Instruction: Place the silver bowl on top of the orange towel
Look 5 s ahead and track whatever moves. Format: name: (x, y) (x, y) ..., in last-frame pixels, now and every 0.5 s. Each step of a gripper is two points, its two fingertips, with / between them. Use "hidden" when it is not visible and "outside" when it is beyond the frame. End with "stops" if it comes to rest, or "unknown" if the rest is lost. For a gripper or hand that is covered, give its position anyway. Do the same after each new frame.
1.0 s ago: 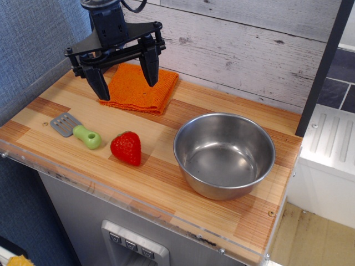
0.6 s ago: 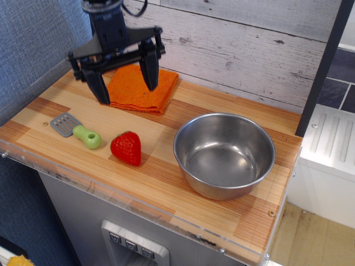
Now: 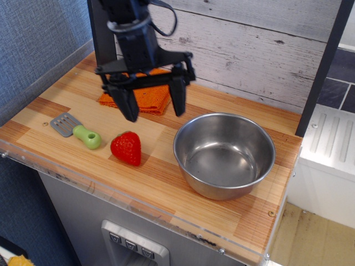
silver bowl: (224, 156) (224, 156) (224, 156) (227, 158) (226, 167) (205, 129) (184, 91) (162, 71) (140, 63) (141, 70) (142, 75)
black robot gripper: (133, 121)/(180, 115) (141, 153)/(185, 151) (159, 168)/(201, 169) (173, 168)/(189, 169) (174, 171)/(185, 172) (156, 137)/(166, 137) (138, 103)/(147, 101) (120, 85)/(128, 82) (102, 76)/(110, 73) (104, 83)/(113, 79) (106, 88)/(116, 84)

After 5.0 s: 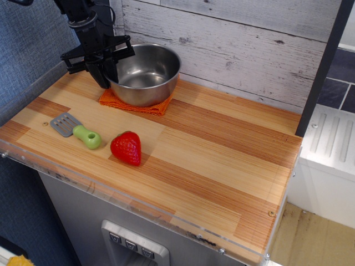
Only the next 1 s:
black robot gripper: (106, 88)/(116, 84) (98, 91)/(128, 83) (89, 70)/(125, 57)

